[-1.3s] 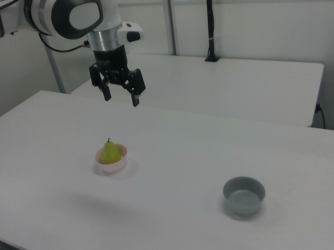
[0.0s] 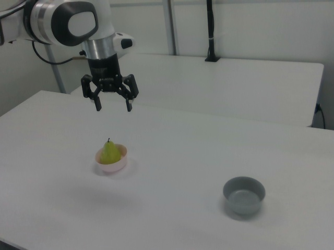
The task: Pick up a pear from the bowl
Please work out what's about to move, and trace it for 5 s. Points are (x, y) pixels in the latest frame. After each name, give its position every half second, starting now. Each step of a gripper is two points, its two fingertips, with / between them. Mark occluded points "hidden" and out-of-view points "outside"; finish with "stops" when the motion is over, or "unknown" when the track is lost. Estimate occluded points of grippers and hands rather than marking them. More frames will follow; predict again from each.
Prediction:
green pear: (110, 154) (110, 154) (110, 154) (110, 154) (110, 154) (112, 150) (118, 133) (142, 138) (165, 142) (180, 148) (184, 154)
gripper: (129, 110)/(101, 110) (123, 119)/(96, 120) (116, 132)/(93, 131) (116, 147)/(95, 145) (118, 155)/(103, 154) (118, 152)/(104, 151) (126, 134)/(112, 132) (154, 126)/(139, 126) (181, 138)/(166, 137) (190, 152)/(174, 150) (192, 154)/(177, 153)

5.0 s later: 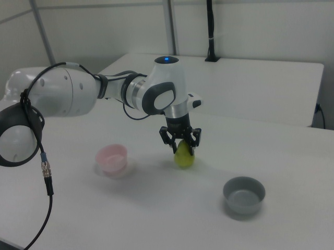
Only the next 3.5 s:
gripper: (192, 154)/(177, 153) (196, 145)/(173, 143) (177, 123)/(152, 120) (148, 105)/(121, 98) (114, 104)/(89, 96) (119, 104)/(94, 99) (128, 105)/(102, 104) (127, 105)/(102, 103)

